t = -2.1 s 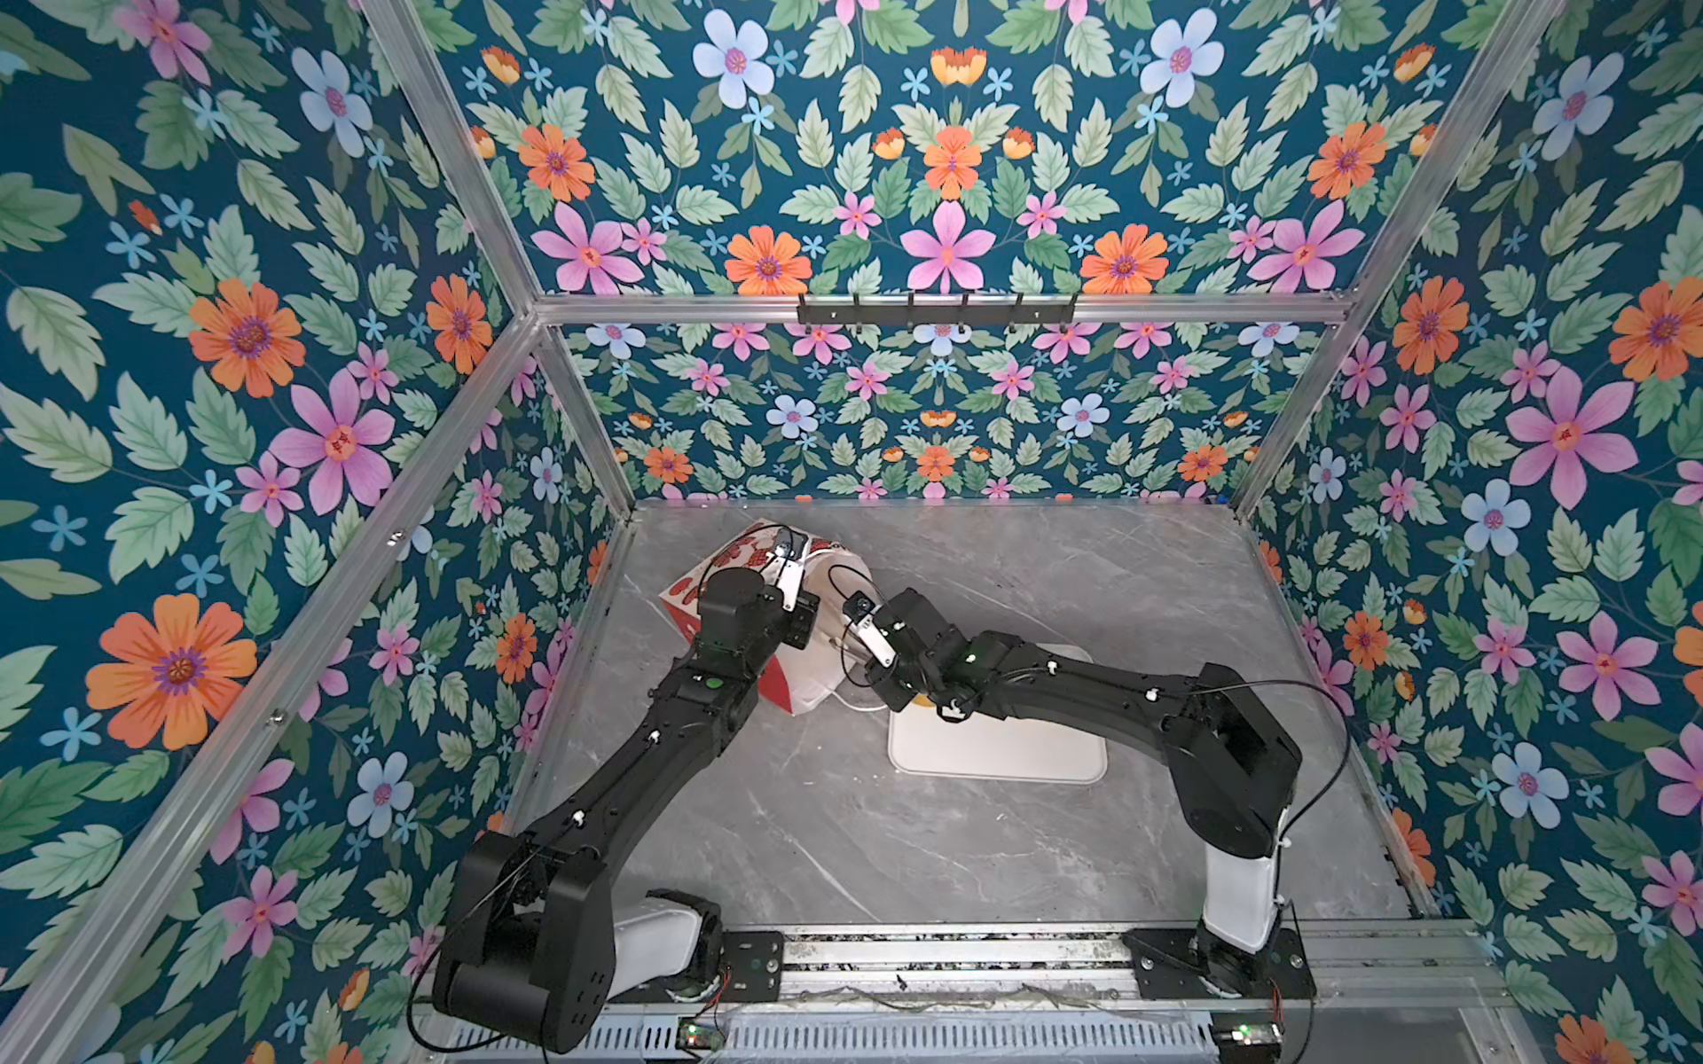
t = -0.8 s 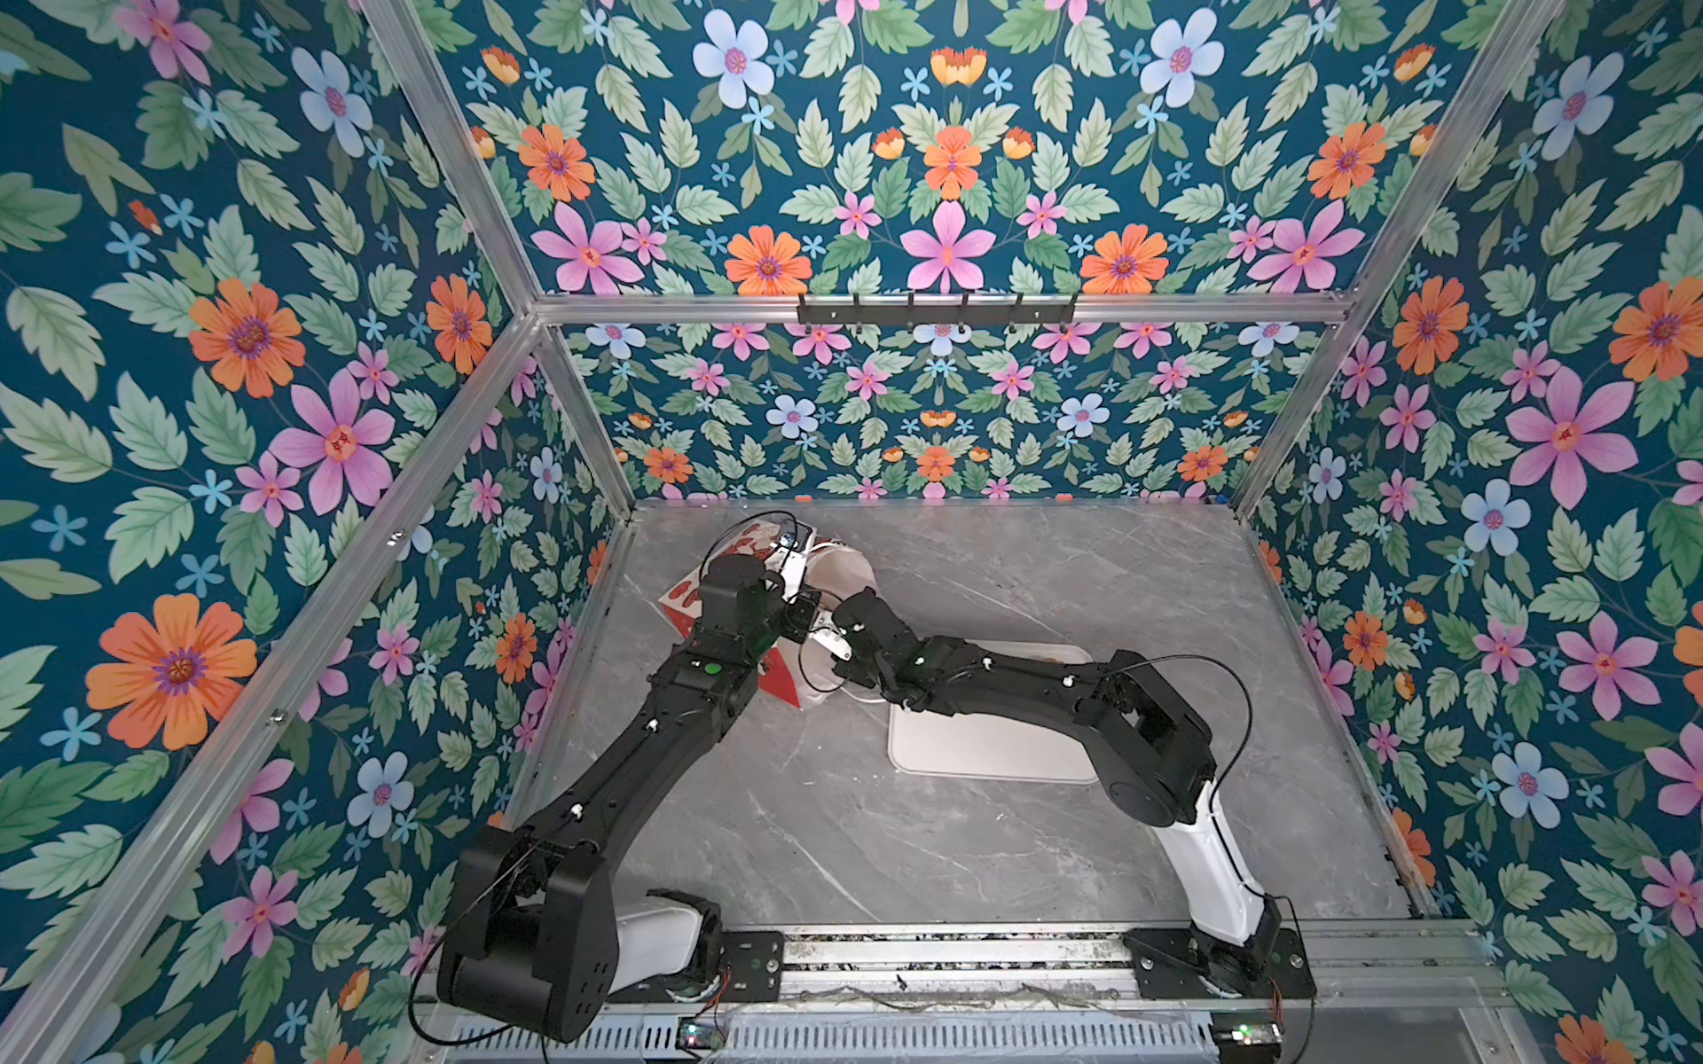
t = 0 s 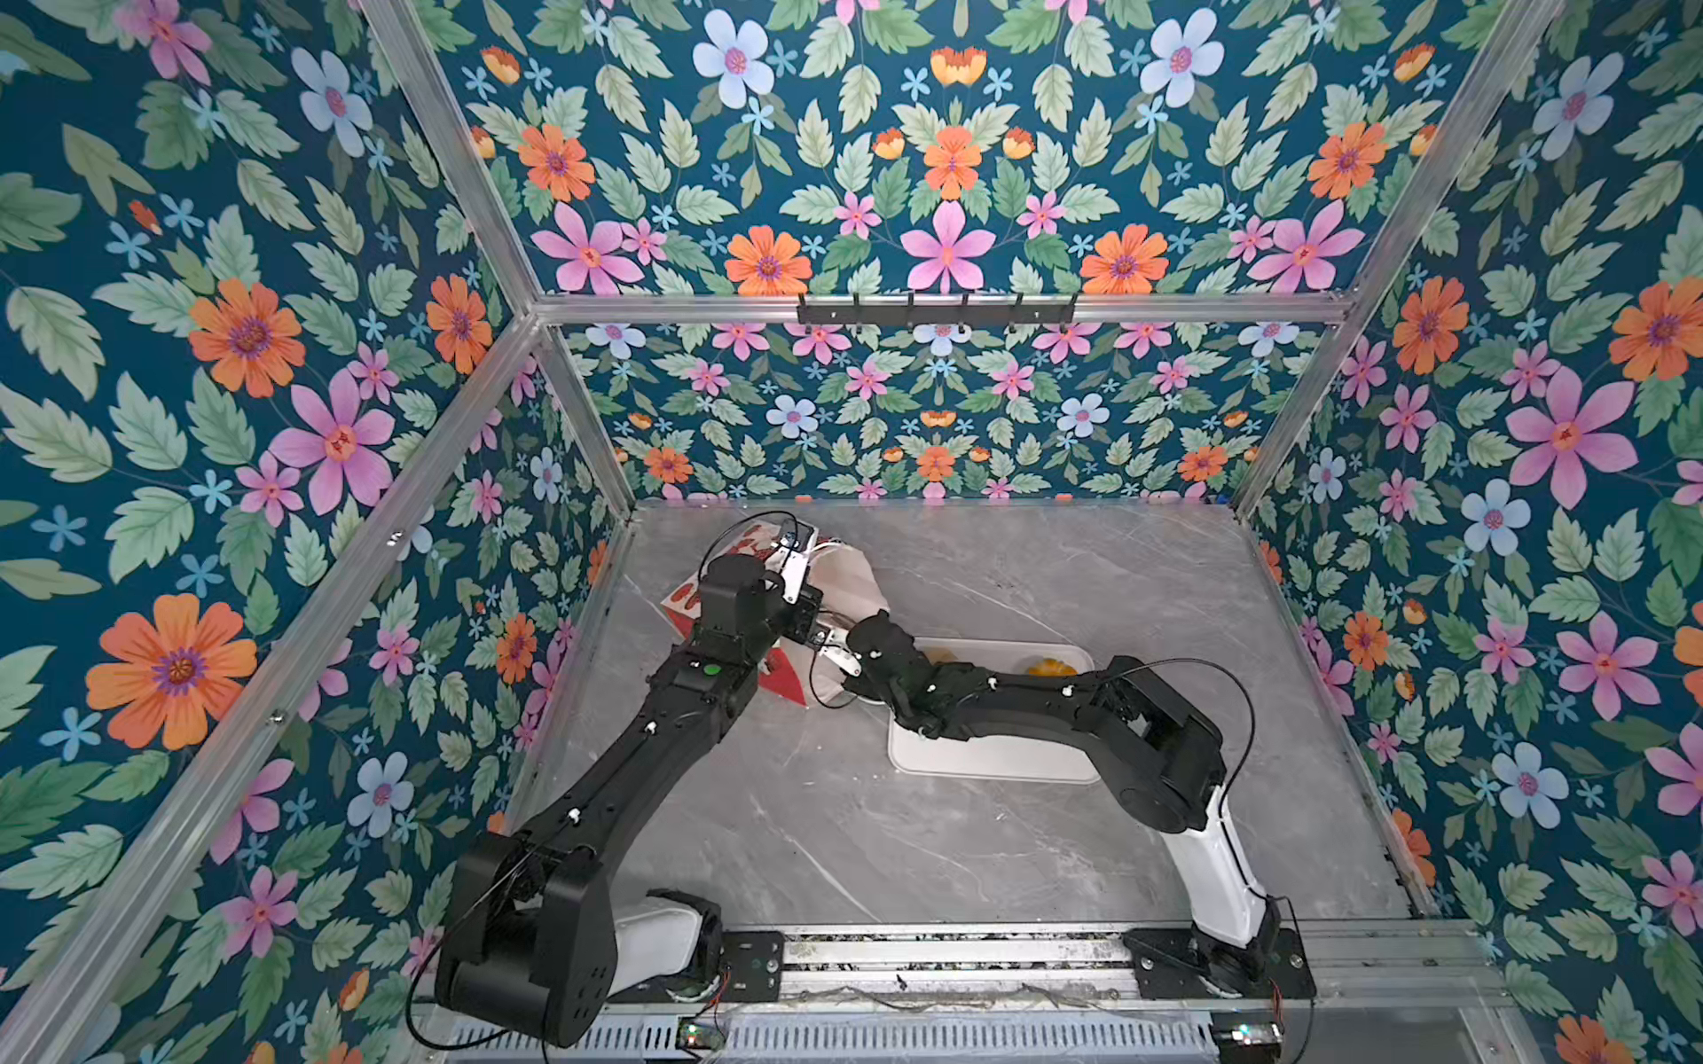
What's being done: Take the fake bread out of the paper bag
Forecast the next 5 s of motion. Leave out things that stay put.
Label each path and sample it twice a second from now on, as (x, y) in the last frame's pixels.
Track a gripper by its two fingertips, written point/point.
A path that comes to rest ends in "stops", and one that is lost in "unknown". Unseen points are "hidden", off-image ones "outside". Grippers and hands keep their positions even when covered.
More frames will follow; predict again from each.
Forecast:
golden croissant: hidden hidden hidden (801, 588) (807, 590) (807, 593) (806, 593) (810, 592) (815, 591) (836, 598) (887, 606)
robot's right gripper: (854, 642)/(862, 625) (840, 628)/(848, 612) (851, 633)/(857, 620) (874, 640)/(880, 626) (897, 657)/(904, 642) (890, 658)/(898, 641) (880, 653)/(889, 632) (874, 641)/(881, 625) (894, 641)/(901, 626) (931, 672)/(938, 655) (984, 690)/(994, 674)

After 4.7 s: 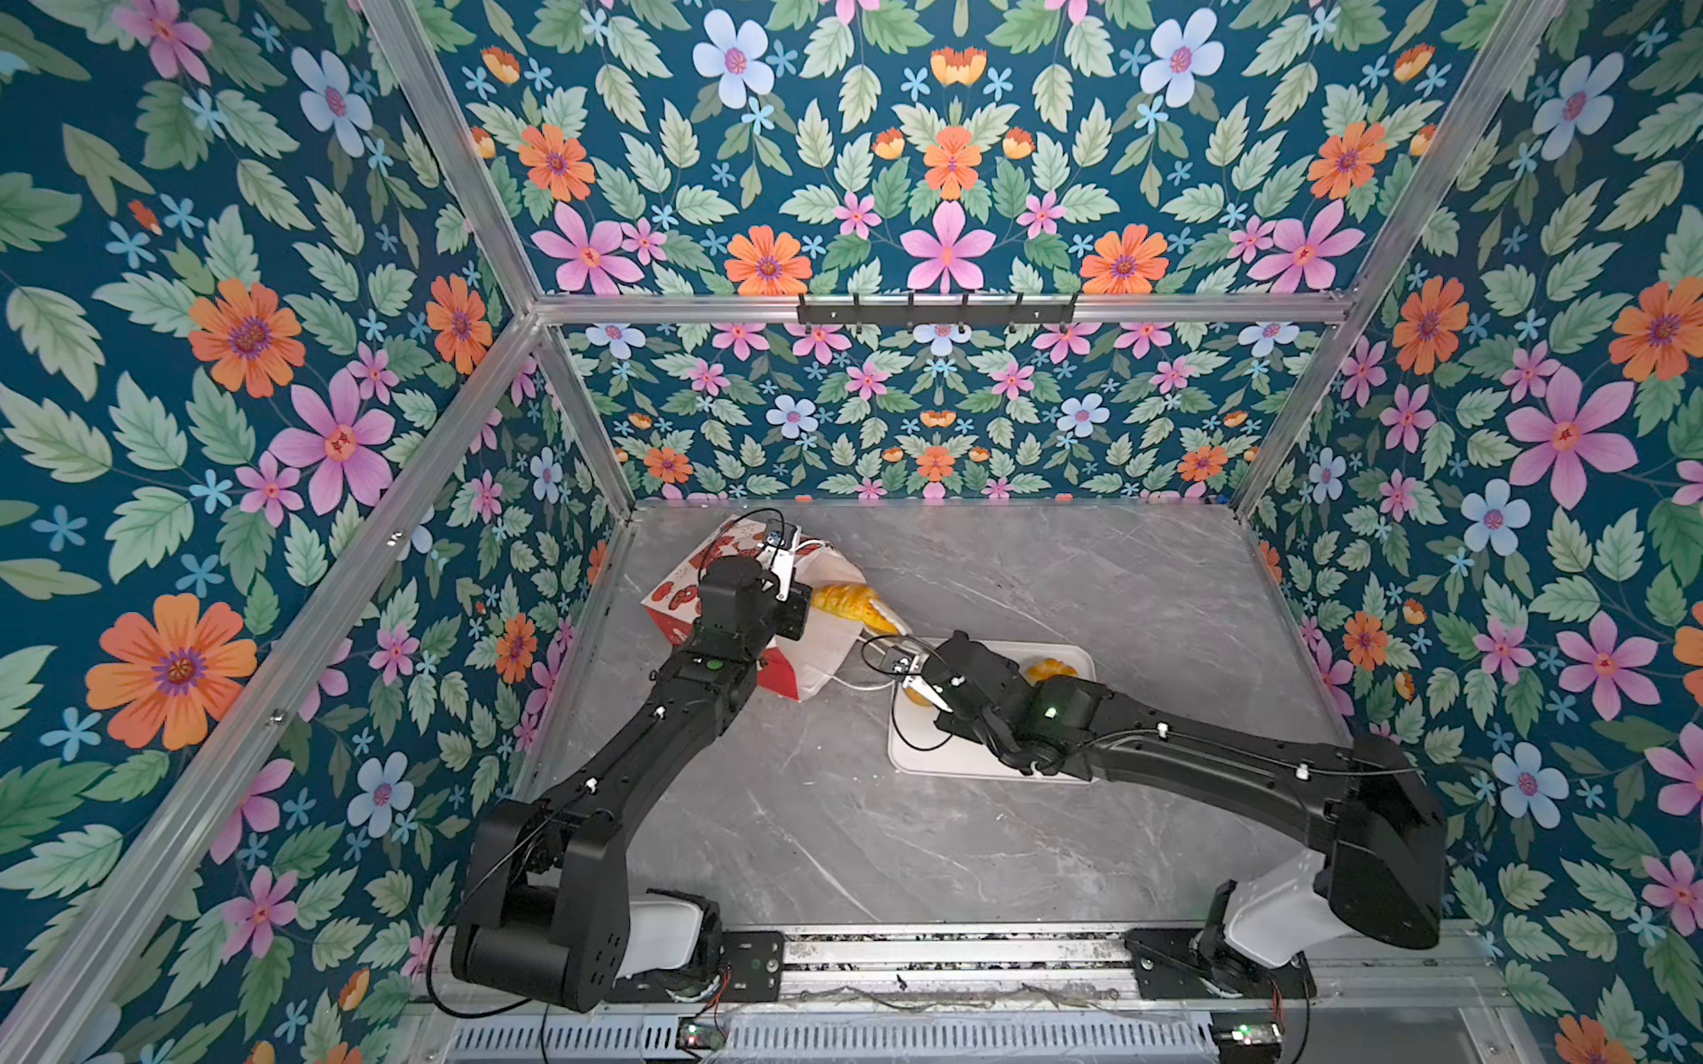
golden croissant: (846, 601) (907, 609) (983, 634) (1018, 658) (1010, 661) (1004, 667) (991, 683) stops
robot's right gripper: (951, 676)/(958, 659) (1003, 696)/(1013, 680) (1054, 726)/(1068, 712) (1058, 761)/(1073, 748) (1037, 759)/(1052, 746) (1033, 769)/(1047, 756) (1016, 787)/(1030, 775) (1013, 792)/(1027, 780) (1009, 797)/(1031, 780) (1007, 764)/(1027, 751) (929, 755)/(947, 740)

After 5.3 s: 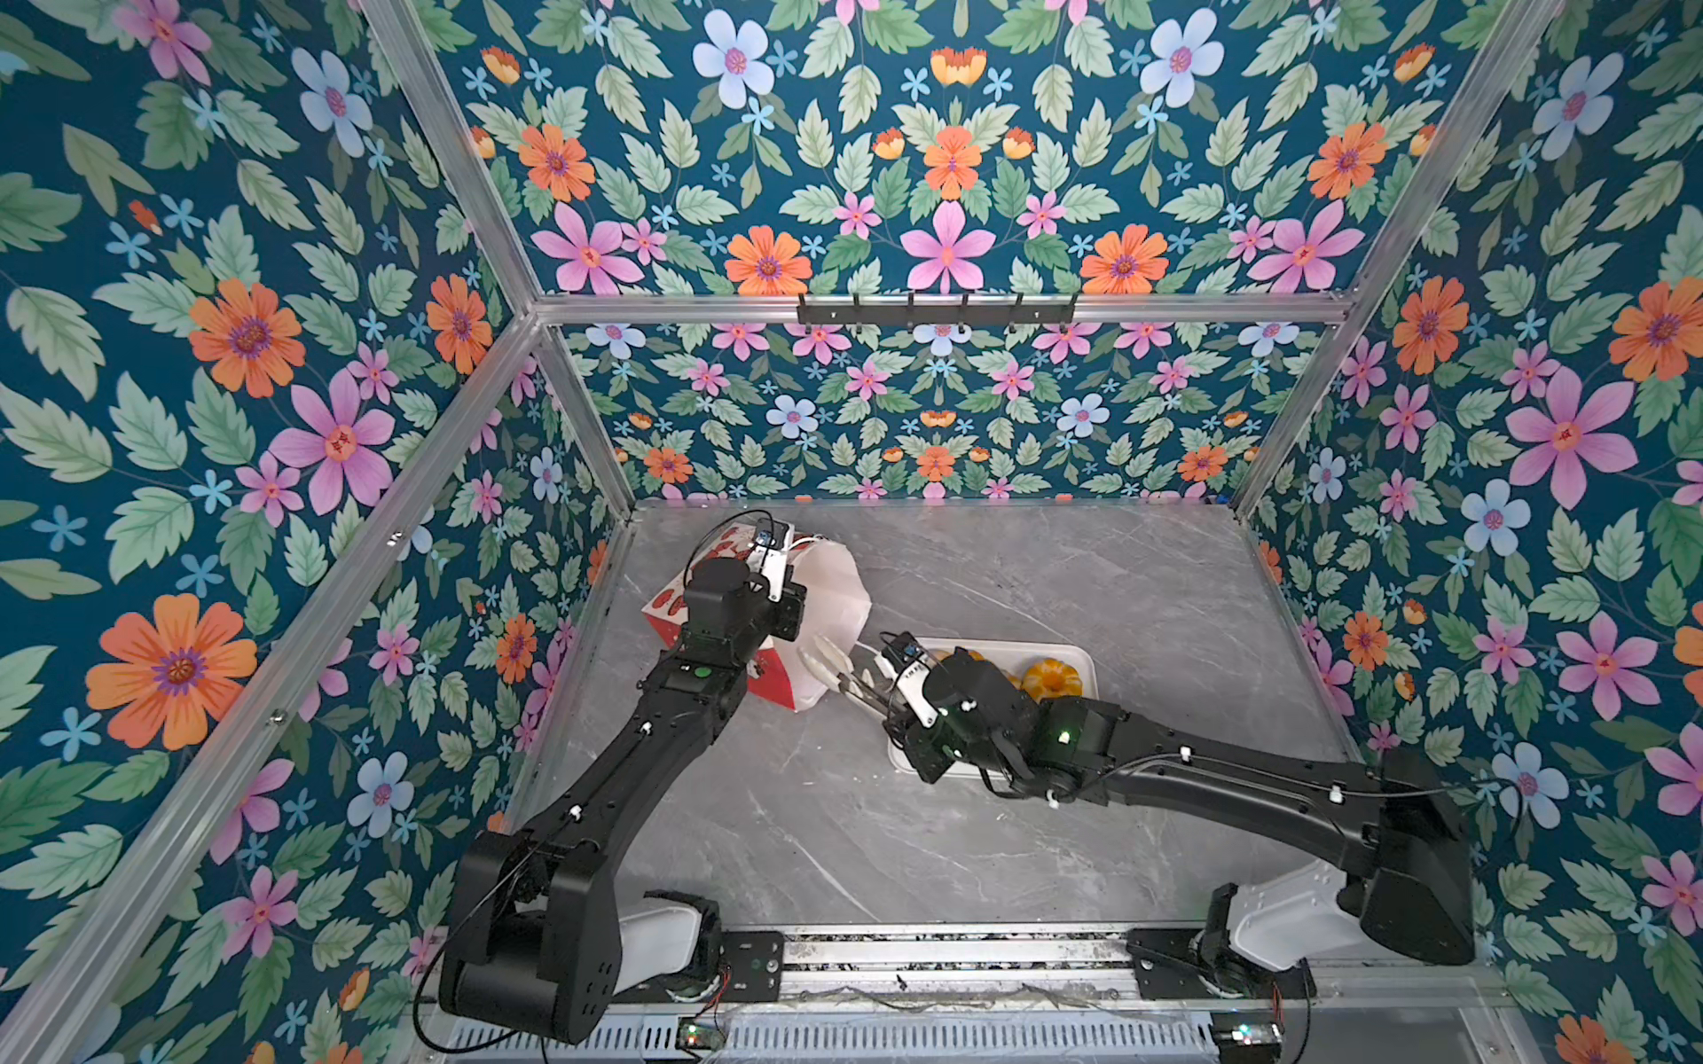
robot's left gripper: (794, 568)/(794, 568) (799, 576)/(799, 576) (810, 597)/(810, 597) (813, 606)/(813, 606) stops
robot's right gripper: (889, 721)/(905, 707) (854, 697)/(867, 687) (827, 696)/(842, 687) (806, 687)/(822, 679) (807, 689)/(815, 685) (823, 688)/(834, 684) (848, 697)/(859, 694) (858, 710)/(868, 706) (860, 706)/(874, 701) (855, 697)/(872, 691) (845, 695)/(863, 688)

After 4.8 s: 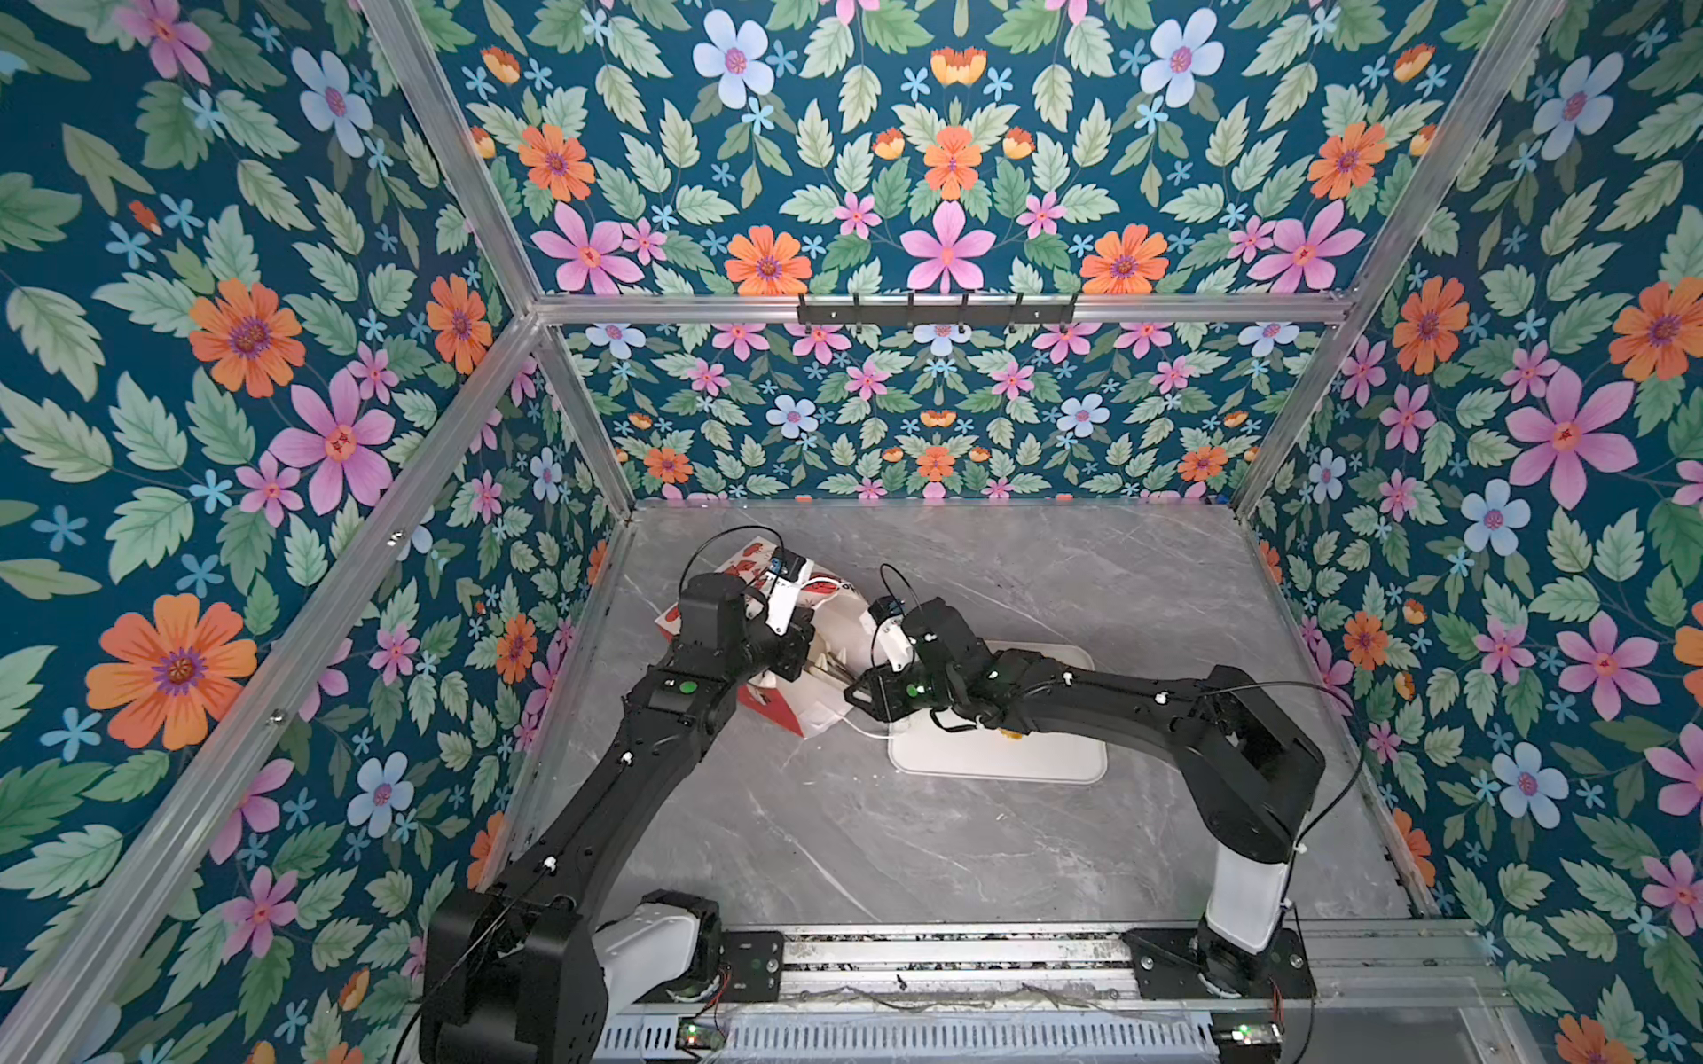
striped yellow bread roll: hidden hidden hidden (833, 650) (877, 674) (926, 720) (936, 725) (949, 724) (964, 726) stops
robot's right gripper: (848, 692)/(865, 685) (846, 699)/(864, 692) (858, 700)/(870, 695) (899, 710)/(911, 704) (973, 763)/(984, 755) (1026, 809)/(1037, 800) (1029, 811)/(1042, 803) (1045, 812)/(1062, 803) (1048, 810)/(1071, 799) (1053, 787)/(1072, 777) (954, 754)/(969, 741)

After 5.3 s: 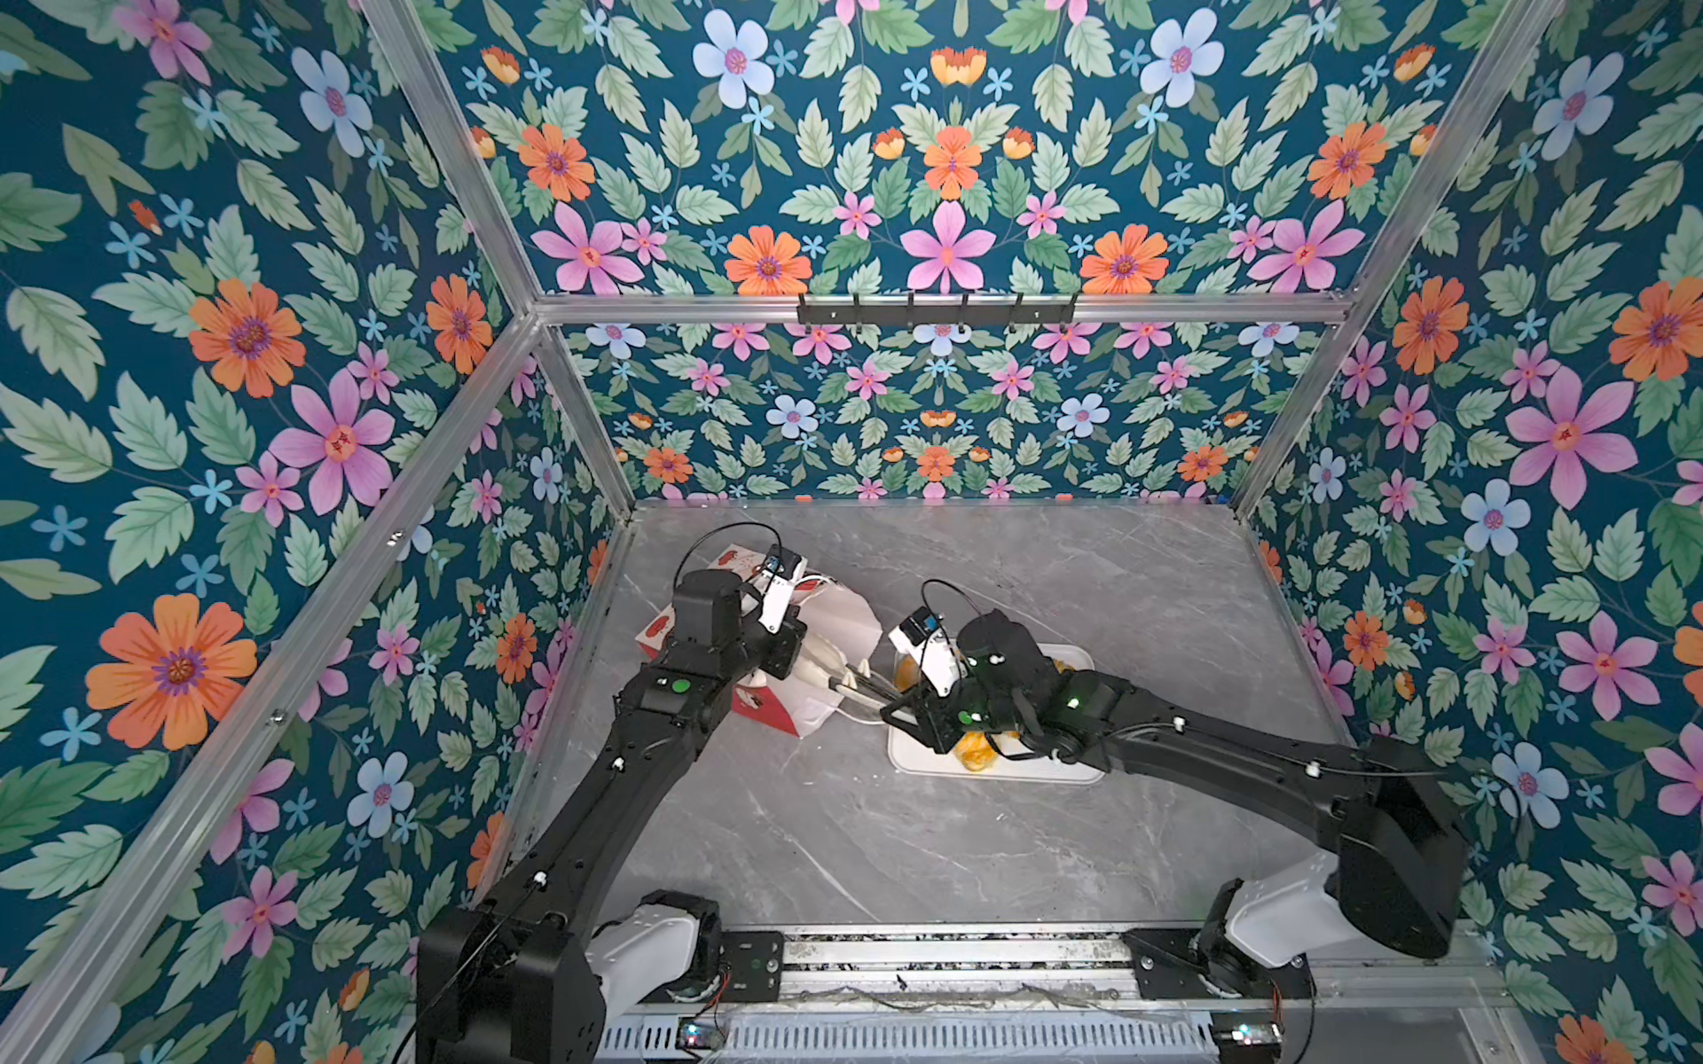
red and white paper bag: (761, 641) (774, 636) (772, 606) (767, 594) (766, 603) (766, 624) (771, 641) stops
robot's left gripper: (802, 609)/(802, 609) (800, 589)/(800, 589) (813, 556)/(813, 556) (852, 548)/(852, 548) (846, 564)/(846, 564) (833, 609)/(833, 609) (827, 622)/(827, 622) stops
robot's right gripper: (884, 711)/(898, 699) (847, 706)/(860, 696) (839, 685)/(849, 683) (846, 675)/(853, 677) (848, 679)/(856, 680) (869, 686)/(882, 684) (876, 693)/(892, 688) (867, 692)/(883, 688) (850, 687)/(866, 683) (852, 694)/(861, 692) (878, 702)/(888, 698)

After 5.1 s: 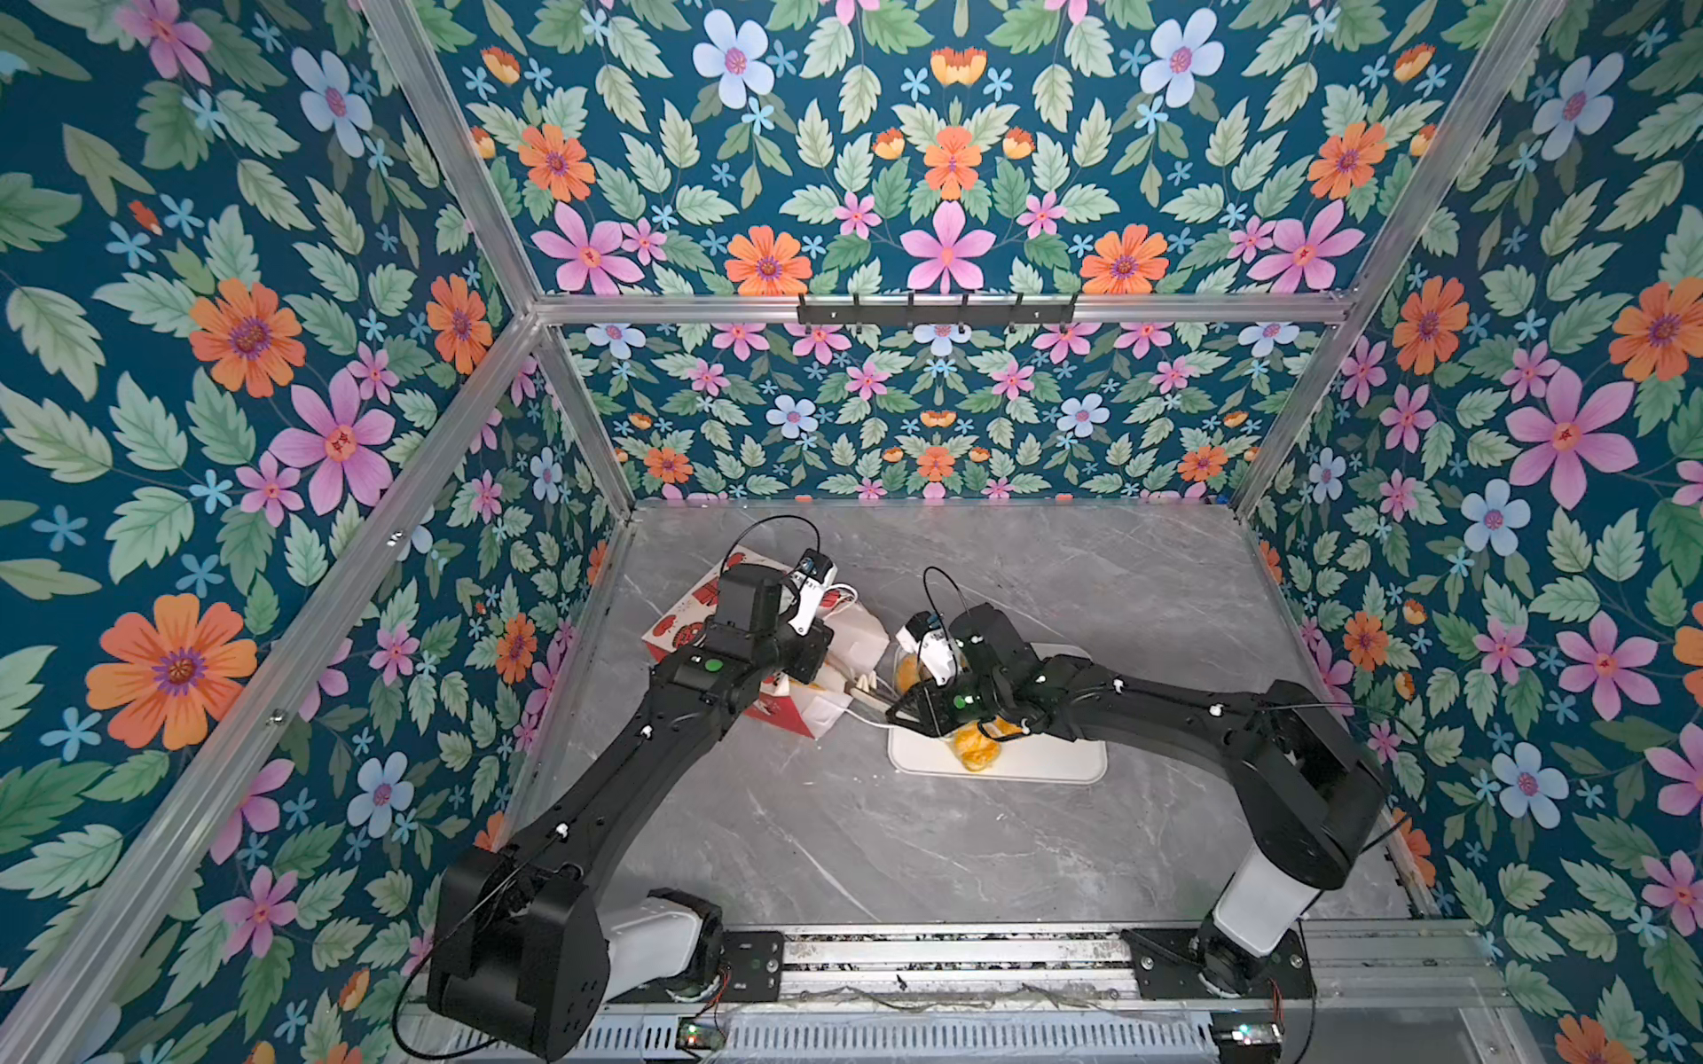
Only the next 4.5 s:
orange triangular pastry: hidden (851, 641) (947, 638) (1005, 671) (1032, 702) stops
robot's right gripper: (889, 713)/(899, 709) (946, 730)/(957, 724) (1033, 756)/(1046, 751) (1083, 803)/(1097, 800) (1109, 831)/(1124, 829) (1114, 835)/(1129, 834) (1114, 838)/(1132, 839) (1118, 840)/(1140, 843) (1111, 835)/(1133, 835) (1115, 823)/(1136, 821)

